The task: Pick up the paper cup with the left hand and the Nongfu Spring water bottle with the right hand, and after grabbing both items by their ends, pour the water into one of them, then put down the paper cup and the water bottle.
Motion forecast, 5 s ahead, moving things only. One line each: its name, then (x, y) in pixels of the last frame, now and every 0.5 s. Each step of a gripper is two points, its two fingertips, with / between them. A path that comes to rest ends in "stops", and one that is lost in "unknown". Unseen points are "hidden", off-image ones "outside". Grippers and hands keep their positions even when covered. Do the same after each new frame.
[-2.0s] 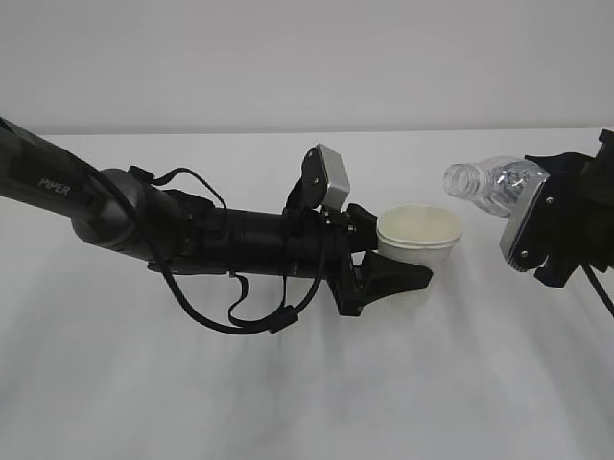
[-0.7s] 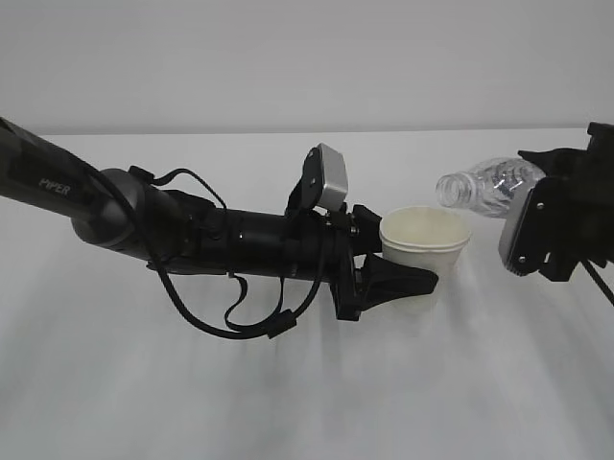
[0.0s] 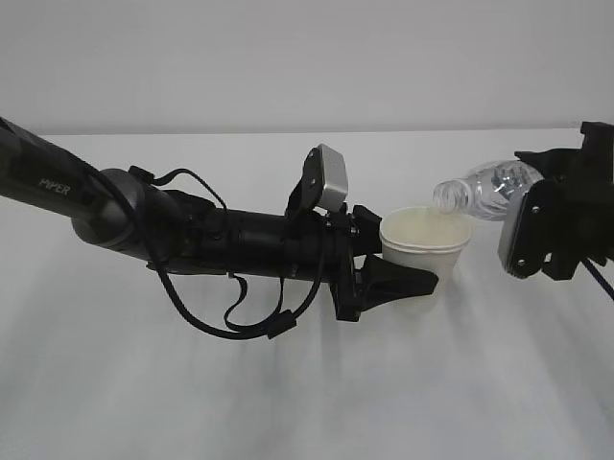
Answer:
clear water bottle with green label: (514, 188) (513, 183) (513, 182) (512, 181) (511, 180) (511, 179) stops
robot's right gripper: (512, 196)/(521, 158) (512, 189)/(520, 151) (511, 187)/(516, 149) (510, 182)/(515, 143) (509, 183)/(513, 145) (511, 183)/(514, 145) (511, 181)/(514, 143) stops

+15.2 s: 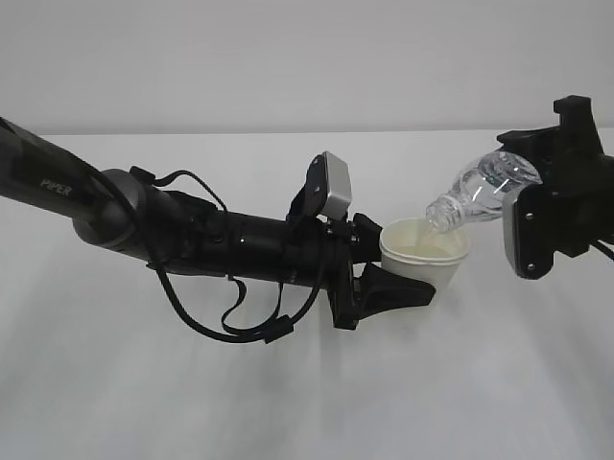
clear water bottle with green label: (506, 180) (506, 181) (506, 181) (506, 181) (506, 179) (507, 174) (506, 168) (510, 154) (522, 134) (523, 123) (526, 129)
robot's right gripper: (506, 177)/(503, 140) (506, 178)/(503, 141) (506, 178)/(503, 141) (506, 178)/(503, 142) (506, 178)/(503, 142) (507, 178)/(509, 140) (503, 179)/(513, 140) (498, 178)/(518, 141) (493, 168)/(522, 139) (488, 151)/(521, 129) (483, 150)/(518, 136)

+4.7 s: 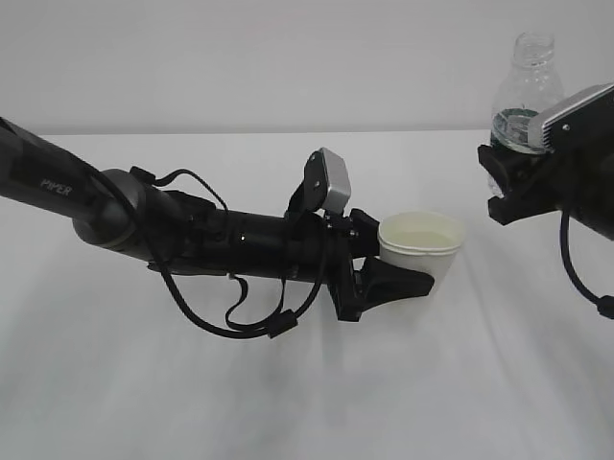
clear water bottle with green label: (523, 122) (529, 135) (533, 151) (532, 171) (535, 178) (532, 194) (531, 200) (531, 200) (528, 201) (526, 203) (524, 213)
robot's right gripper: (482, 154)/(516, 135) (491, 153)/(526, 142) (486, 179)/(520, 171) (492, 192)/(526, 186) (497, 200)/(531, 194) (492, 224)/(525, 219) (493, 223)/(526, 218) (493, 223)/(526, 218) (489, 223)/(524, 218) (486, 225)/(525, 219) (483, 228)/(525, 221)

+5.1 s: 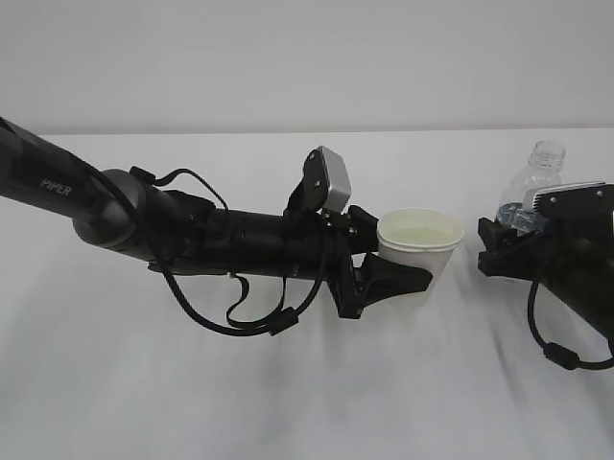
white paper cup: (416, 255) (416, 255) (416, 255) (416, 253) (414, 246) (402, 236) (368, 217) (335, 198) (301, 191) (266, 183) (235, 176)
robot's left gripper: (417, 248)/(431, 279) (417, 248)/(431, 279) (417, 248)/(431, 279) (417, 248)/(431, 279) (417, 248)/(431, 279) (403, 227)/(419, 253) (361, 204)/(376, 225) (337, 193)/(353, 213) (306, 182)/(321, 200) (270, 171)/(284, 187) (238, 170)/(253, 185)
robot's right gripper: (483, 228)/(526, 221) (484, 229)/(526, 221) (488, 258)/(535, 251) (497, 261)/(547, 253) (519, 265)/(573, 257) (531, 252)/(587, 245) stops

